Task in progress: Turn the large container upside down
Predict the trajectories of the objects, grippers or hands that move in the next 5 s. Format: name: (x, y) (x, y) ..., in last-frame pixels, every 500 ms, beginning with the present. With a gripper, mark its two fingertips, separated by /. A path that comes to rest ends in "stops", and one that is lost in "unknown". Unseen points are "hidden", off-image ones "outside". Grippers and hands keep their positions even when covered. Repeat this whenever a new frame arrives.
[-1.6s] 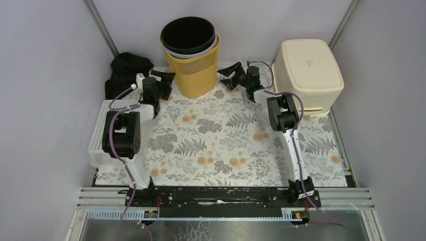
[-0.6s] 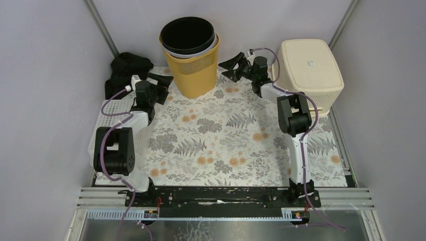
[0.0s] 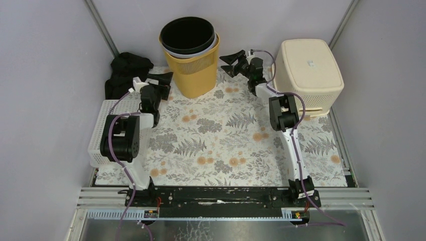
black bucket: (189, 51) (187, 51) (184, 52) (184, 52) (184, 52) (183, 52) (182, 52) (182, 53) (183, 55) (191, 62) (204, 75)
yellow slotted basket: (190, 65) (188, 66) (186, 66) (186, 67) (186, 67) (185, 67) (185, 67) (184, 67) (186, 70) (192, 77) (204, 90)
light grey bin: (190, 57) (187, 58) (185, 58) (184, 59) (184, 59) (184, 59) (183, 59) (183, 59) (184, 62) (191, 69) (204, 82)
robot's left gripper: (167, 84)/(169, 71) (171, 86)/(173, 74) (177, 92)/(180, 80) (180, 92)/(184, 80) (165, 87)/(168, 75) (158, 85)/(158, 73) (158, 77)/(158, 70) (161, 80)/(162, 74) (163, 82)/(163, 76) (167, 87)/(168, 81) (174, 97)/(175, 91)
robot's right gripper: (219, 58)/(221, 66) (214, 62)/(215, 70) (210, 76)/(212, 84) (209, 75)/(211, 83) (217, 54)/(217, 61) (213, 60)/(213, 68) (208, 61)/(208, 66) (209, 74)/(209, 78) (209, 74)/(210, 79) (214, 85)/(215, 89) (222, 108)/(224, 111)

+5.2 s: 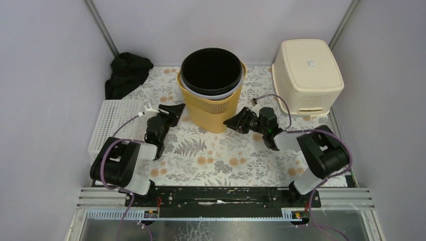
black bucket: (211, 83) (216, 82) (216, 82) (216, 82) (216, 82) (216, 82) (218, 82) (228, 83) (238, 84) stops
yellow slotted basket: (212, 98) (217, 97) (217, 97) (217, 97) (217, 97) (217, 97) (219, 97) (227, 98) (238, 99) stops
light grey bin: (212, 89) (216, 89) (216, 89) (216, 89) (216, 89) (216, 89) (218, 89) (228, 90) (238, 91) stops
robot's left gripper: (182, 109)/(184, 103) (186, 120)/(192, 112) (181, 125)/(189, 115) (175, 118)/(183, 107) (168, 108)/(176, 96) (172, 108)/(179, 96) (182, 111)/(190, 100) (193, 113)/(203, 104) (197, 114)/(208, 107) (194, 117)/(207, 109) (192, 107)/(206, 100)
robot's right gripper: (224, 122)/(227, 125) (229, 132)/(235, 134) (234, 131)/(243, 134) (237, 130)/(247, 135) (238, 127)/(248, 132) (238, 128)/(249, 133) (238, 127)/(248, 132) (247, 122)/(258, 128) (260, 110)/(273, 116) (263, 112)/(275, 118) (268, 106)/(280, 111)

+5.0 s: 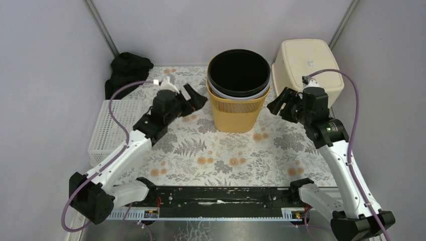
robot's left gripper: (191, 104)/(206, 97) (190, 72)/(209, 67) (192, 71)/(211, 69) (195, 71)/(212, 71) (200, 70)/(214, 70) (203, 70)/(212, 71) (206, 69)/(209, 69) (207, 67)/(209, 67) (205, 67)/(214, 67) (204, 66)/(217, 67) (202, 63)/(218, 63)
robot's right gripper: (269, 105)/(281, 110) (273, 74)/(282, 76) (270, 71)/(278, 72) (270, 68)/(277, 68) (269, 67)/(275, 67) (265, 67)/(270, 66) (268, 67)/(269, 67) (268, 66)/(269, 66) (269, 65)/(270, 65) (270, 63)/(271, 63) (271, 59)/(272, 59)

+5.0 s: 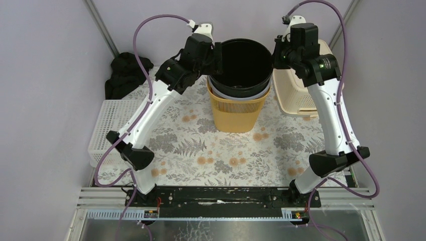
black bucket: (241, 76) (242, 77) (241, 82) (240, 84) (239, 83) (240, 79) (242, 73) (242, 65) (239, 58) (233, 54) (221, 48)
robot's left gripper: (202, 63)/(218, 63) (205, 67)/(220, 67) (209, 69)/(210, 69) (210, 71)/(211, 71) (210, 68)/(211, 68) (212, 66)/(212, 66) (212, 61)/(212, 61) (211, 51)/(212, 51) (209, 41)/(209, 41) (198, 40)/(199, 40) (183, 37)/(185, 37)
robot's right gripper: (272, 59)/(272, 59) (273, 58)/(274, 58) (272, 63)/(273, 63) (269, 60)/(275, 60) (265, 67)/(277, 66) (268, 65)/(270, 65) (270, 60)/(270, 60) (274, 52)/(274, 52) (276, 44)/(277, 44) (267, 37)/(269, 36) (254, 30)/(257, 29)

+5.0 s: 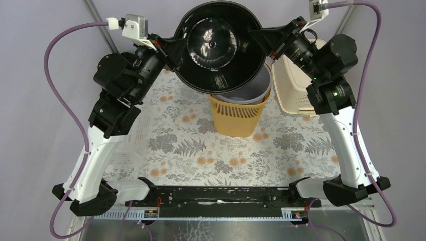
black bucket: (220, 48) (195, 53) (182, 73) (180, 93) (178, 109) (176, 122) (177, 120) (177, 118) (179, 115) (180, 111) (177, 110)
robot's left gripper: (182, 37)/(184, 37) (159, 47)/(161, 47) (149, 71)/(151, 71) (150, 100)/(151, 100) (147, 119)/(151, 117) (148, 123)/(159, 120) (145, 123)/(167, 118) (148, 123)/(170, 118) (149, 121)/(170, 116) (150, 118)/(171, 113) (143, 111)/(165, 106)
robot's right gripper: (253, 30)/(255, 29) (223, 35)/(225, 34) (203, 54)/(205, 53) (195, 77)/(196, 77) (189, 92)/(190, 92) (187, 93)/(189, 92) (184, 95)/(188, 93) (182, 91)/(189, 88) (179, 92)/(189, 87) stops

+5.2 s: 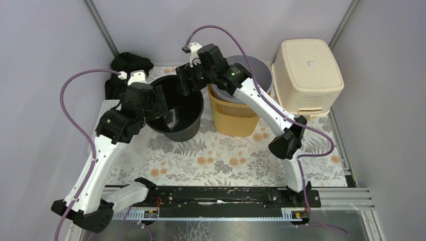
robot's left gripper: (141, 111)/(163, 106) (138, 104)/(161, 99) (137, 106)/(160, 101) (139, 108)/(162, 103) (141, 107)/(164, 102) (143, 105)/(165, 101) (144, 105)/(166, 101) (146, 104)/(168, 100) (149, 104)/(170, 100) (153, 102)/(175, 99) (156, 101)/(177, 98)
robot's right gripper: (177, 90)/(193, 82) (181, 81)/(197, 74) (195, 79)/(212, 71) (212, 87)/(230, 78) (218, 90)/(236, 81) (219, 90)/(237, 81) (219, 91)/(238, 82) (217, 91)/(236, 82) (214, 90)/(233, 83) (230, 88)/(251, 82) (227, 91)/(248, 86)

